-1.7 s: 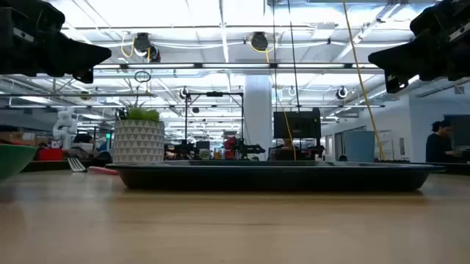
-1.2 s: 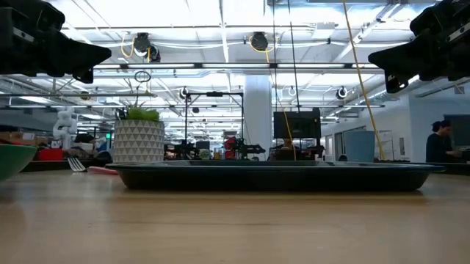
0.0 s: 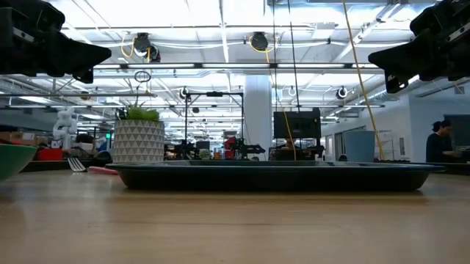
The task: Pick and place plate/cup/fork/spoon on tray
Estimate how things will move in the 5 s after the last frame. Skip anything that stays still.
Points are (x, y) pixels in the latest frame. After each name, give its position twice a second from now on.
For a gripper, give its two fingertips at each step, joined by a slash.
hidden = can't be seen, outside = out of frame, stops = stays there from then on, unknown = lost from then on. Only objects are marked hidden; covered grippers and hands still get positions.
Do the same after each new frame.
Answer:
robot's left gripper: (110, 53)/(108, 52) (110, 44)/(108, 43) outside outside outside outside outside outside outside outside outside
robot's right gripper: (374, 68)/(374, 68) (373, 65)/(373, 65) outside outside outside outside outside outside outside outside (313, 35)/(318, 38)

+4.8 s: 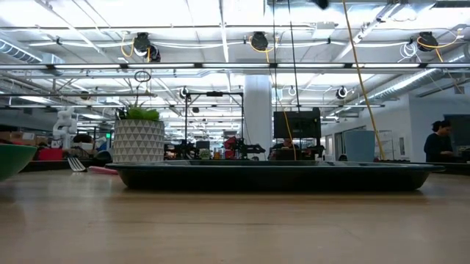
dark baking tray: (274, 176) (274, 176) (274, 176) (274, 176) (274, 176) (274, 176) (276, 176) (280, 173) (286, 154) (300, 123) (307, 109)
robot's right gripper: outside/(281, 5) (331, 70)/(339, 70) (330, 98)/(338, 97) (316, 91)/(315, 95) (371, 104)/(350, 111) (361, 135)/(337, 136) (383, 162)/(357, 162) (388, 169)/(377, 169) (398, 141)/(390, 140) (403, 97)/(399, 97) (425, 55)/(419, 58)

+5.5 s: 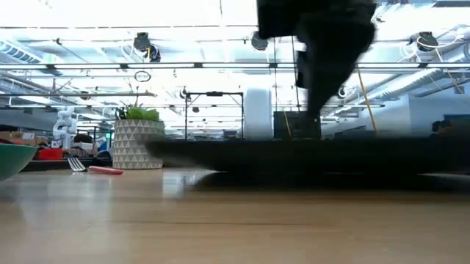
dark baking tray: (316, 155) (305, 180) (305, 180) (305, 180) (305, 180) (302, 180) (284, 181) (252, 184) (240, 186) (237, 186) (247, 183)
robot's left gripper: outside outside outside (195, 41)/(206, 22) (196, 103)/(214, 84) (187, 119)/(206, 101) (188, 117)/(207, 98) (187, 116)/(206, 95) (188, 112)/(206, 91) (187, 111)/(205, 90) (185, 110)/(203, 87)
robot's right gripper: (315, 101)/(314, 103) (344, 107)/(344, 107) (443, 111)/(458, 113) outside outside outside outside (429, 163)/(442, 169) (416, 165)/(428, 169) (414, 166)/(418, 167) (417, 167)/(421, 168)

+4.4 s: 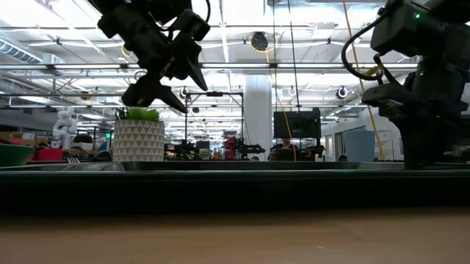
dark baking tray: (235, 187) (245, 184) (255, 181) (264, 178) (255, 178) (251, 177) stops
robot's left gripper: (187, 112)/(205, 90) (185, 110)/(203, 88) (186, 105)/(204, 80) (185, 104)/(203, 79) (184, 103)/(202, 77) (187, 101)/(204, 75) outside outside (128, 16)/(134, 7) (99, 77)/(90, 78) (75, 123)/(82, 124)
robot's right gripper: (414, 166)/(418, 167) (417, 167)/(421, 168) (407, 166)/(411, 167) (403, 166)/(407, 167) (382, 151)/(394, 156) (383, 126)/(400, 136) (333, 38)/(339, 50) (312, 4)/(317, 11) (315, 70)/(321, 75) (328, 73)/(333, 78) (338, 58)/(344, 65)

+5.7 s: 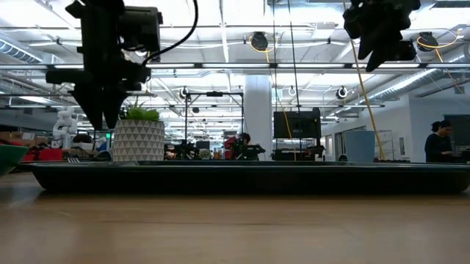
fork with pink handle: (95, 167) (95, 167) hidden hidden hidden hidden (68, 156) (76, 135) (111, 97) (137, 97) (144, 155)
robot's left gripper: (112, 129)/(99, 130) (83, 149)/(71, 150) (96, 152)/(72, 155) (105, 160)/(83, 166) (99, 171)/(76, 177) (85, 178)/(74, 180) (72, 172)/(69, 172) (62, 141)/(58, 141) (104, 101)/(99, 101) (137, 110)/(131, 111) (139, 166)/(134, 166)
robot's right gripper: (358, 58)/(365, 68) (354, 41)/(361, 54) (350, 32)/(357, 46) (337, 23)/(345, 37) (332, 21)/(341, 37) (320, 19)/(330, 35) (313, 16)/(321, 32) (313, 16)/(321, 32) (314, 16)/(321, 32) (313, 15)/(321, 31) (311, 10)/(319, 27)

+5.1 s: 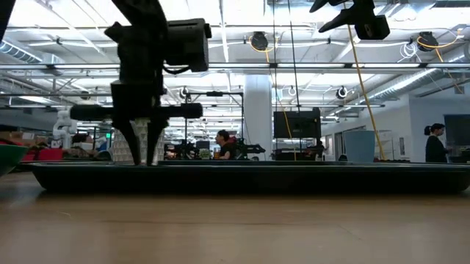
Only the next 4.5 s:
fork with pink handle: (145, 166) (147, 166) (148, 166) (149, 166) (149, 166) (149, 166) (149, 166) (149, 166) (155, 167) (159, 167)
robot's left gripper: (147, 169)/(141, 169) (152, 168)/(143, 169) (159, 160)/(147, 162) (159, 102)/(162, 100) (155, 142)/(168, 141) (141, 155)/(154, 155) (145, 156)/(158, 156) (136, 167)/(150, 167) (148, 165)/(162, 164) (155, 166)/(169, 165)
robot's right gripper: (311, 10)/(319, 27) (313, 8)/(320, 26) (313, 8)/(320, 26) (319, 12)/(325, 29) outside/(340, 15) outside/(351, 7) outside/(357, 14) outside/(366, 16) stops

